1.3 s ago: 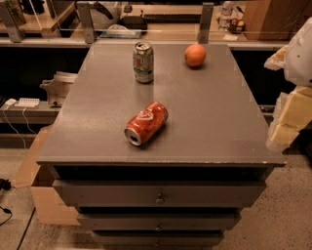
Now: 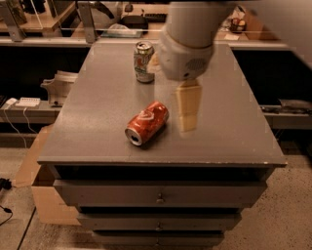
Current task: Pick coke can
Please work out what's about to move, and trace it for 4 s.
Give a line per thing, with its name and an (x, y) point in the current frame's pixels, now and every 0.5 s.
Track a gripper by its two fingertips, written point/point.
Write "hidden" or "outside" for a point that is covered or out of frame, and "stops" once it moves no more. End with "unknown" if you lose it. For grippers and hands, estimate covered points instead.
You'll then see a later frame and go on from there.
red coke can: (146, 124) (146, 124) (146, 124) (146, 124) (146, 124) (149, 124) (152, 124) (161, 109) (167, 99)
robot gripper: (187, 136)/(149, 70) (170, 138)/(130, 77) (164, 141)/(122, 84) (163, 145)/(123, 93) (162, 147)/(129, 103) (158, 144)/(135, 108) (155, 140)/(140, 112) (164, 126)/(148, 98) (170, 116)/(153, 88)

